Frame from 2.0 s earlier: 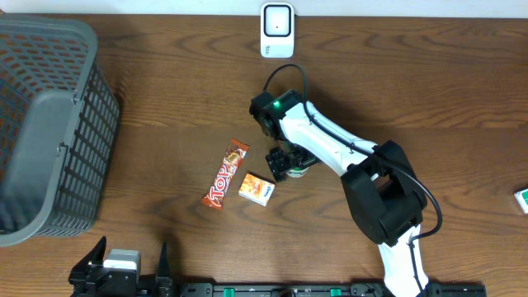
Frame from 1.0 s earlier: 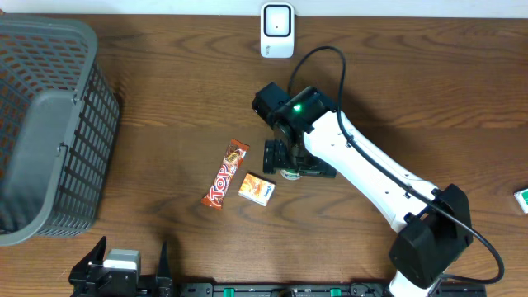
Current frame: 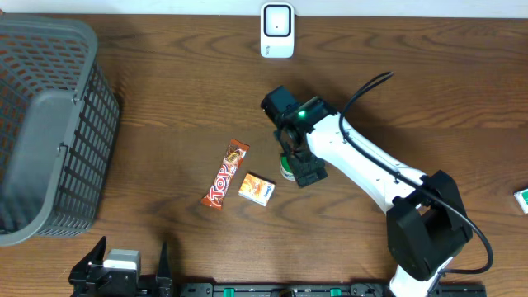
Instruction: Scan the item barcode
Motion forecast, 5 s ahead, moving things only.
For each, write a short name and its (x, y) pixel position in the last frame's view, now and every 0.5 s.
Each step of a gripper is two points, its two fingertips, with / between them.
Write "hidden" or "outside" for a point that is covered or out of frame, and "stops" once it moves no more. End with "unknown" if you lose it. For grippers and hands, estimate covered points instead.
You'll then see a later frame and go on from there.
white jar with green lid: (292, 167) (292, 167) (292, 167) (294, 167) (294, 168) (295, 167) (304, 164) (312, 162) stops
robot's right gripper: (289, 145)/(305, 179) (288, 145)/(301, 179) (289, 151)/(298, 181) (293, 153)/(301, 180) (294, 157)/(301, 182) (289, 156)/(305, 174) (298, 158)/(321, 158) (293, 167)/(328, 162) (294, 160)/(327, 163) (292, 162)/(322, 165) (296, 162)/(319, 165)

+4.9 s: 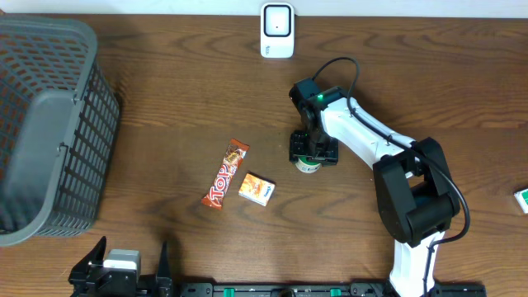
white jar with green lid: (309, 159) (310, 168) (304, 183) (299, 179) hidden hidden hidden hidden hidden hidden (298, 16)
robot's right gripper: (295, 162)/(320, 165) (298, 173)/(322, 175) (288, 189)/(312, 190) (284, 189)/(307, 189) (276, 133)/(299, 129) (279, 78)/(302, 74) (269, 64)/(294, 61) (270, 15)/(296, 8) (272, 5)/outside (274, 10)/(298, 5) (281, 26)/(304, 20)

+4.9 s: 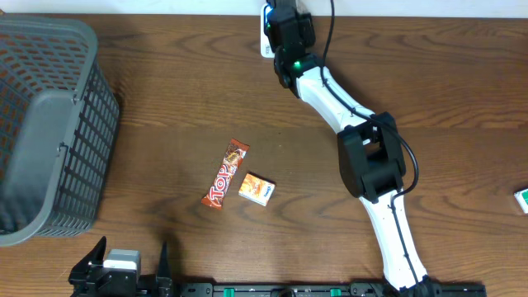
white jar with green lid: (297, 12) (321, 41) (407, 76) (470, 130) (504, 163) (511, 169) hidden hidden hidden (511, 169) (511, 169)
robot's right gripper: (280, 19)/(303, 14) (314, 48)/(339, 39) (399, 81)/(428, 84) (478, 124)/(502, 138) (501, 157)/(525, 191) (526, 110)/outside (436, 74)/(469, 108) (308, 125)/(345, 144) (254, 170)/(292, 184) (239, 180)/(276, 191) (241, 191)/(277, 200)

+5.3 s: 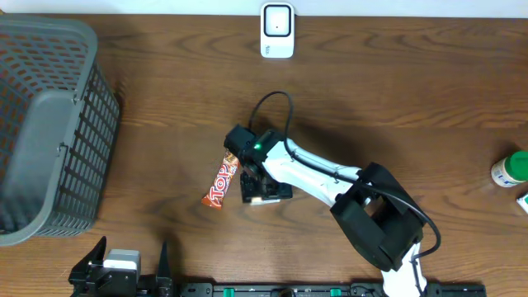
orange and white tissue pack: (264, 192) (303, 185) (303, 184) hidden hidden (302, 178) (305, 189) hidden hidden (303, 189) (291, 192)
robot's right gripper: (253, 199)/(278, 196) (292, 190)/(320, 166) (264, 194)/(300, 177) (281, 192)/(307, 179) (290, 191)/(304, 182) (297, 189)/(297, 189) (276, 192)/(276, 192) (288, 190)/(307, 181) (296, 198)/(312, 190) (297, 197)/(311, 189) (296, 199)/(297, 198)

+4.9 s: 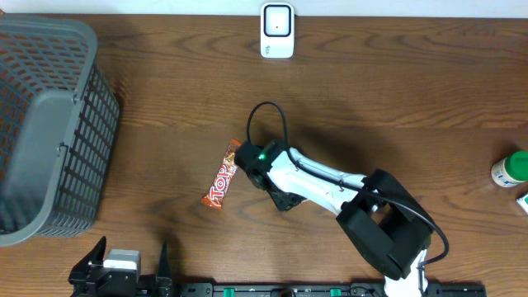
orange and white tissue pack: (299, 191) (261, 196) (248, 202) (260, 201) (258, 209) (251, 220) stops
robot's right gripper: (302, 196)/(303, 195) (258, 203)/(259, 202) (248, 209)/(249, 207) (268, 203)/(269, 202) (269, 205)/(279, 195) (266, 182)/(286, 167) (261, 196)/(295, 196) (242, 218)/(278, 243) (224, 195)/(242, 227) (217, 207)/(256, 215) (239, 233)/(263, 202)

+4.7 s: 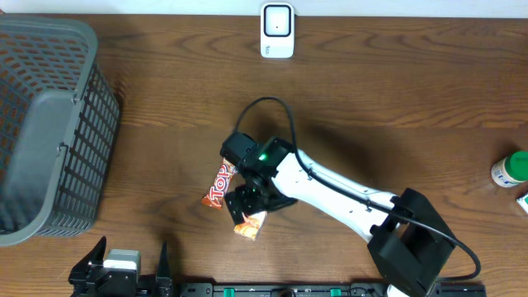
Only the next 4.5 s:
orange and white tissue pack: (251, 220) (251, 220) hidden hidden hidden (237, 186) (262, 162) (276, 156) (282, 154) (299, 196)
robot's right gripper: (236, 220)/(274, 208) (252, 242)/(272, 208) (247, 238)/(265, 205) (245, 230)/(258, 205) (250, 235)/(259, 218) (229, 211)/(236, 197) (259, 170)/(267, 153) (280, 170)/(284, 151) (286, 164)/(285, 124) (284, 169)/(280, 129)

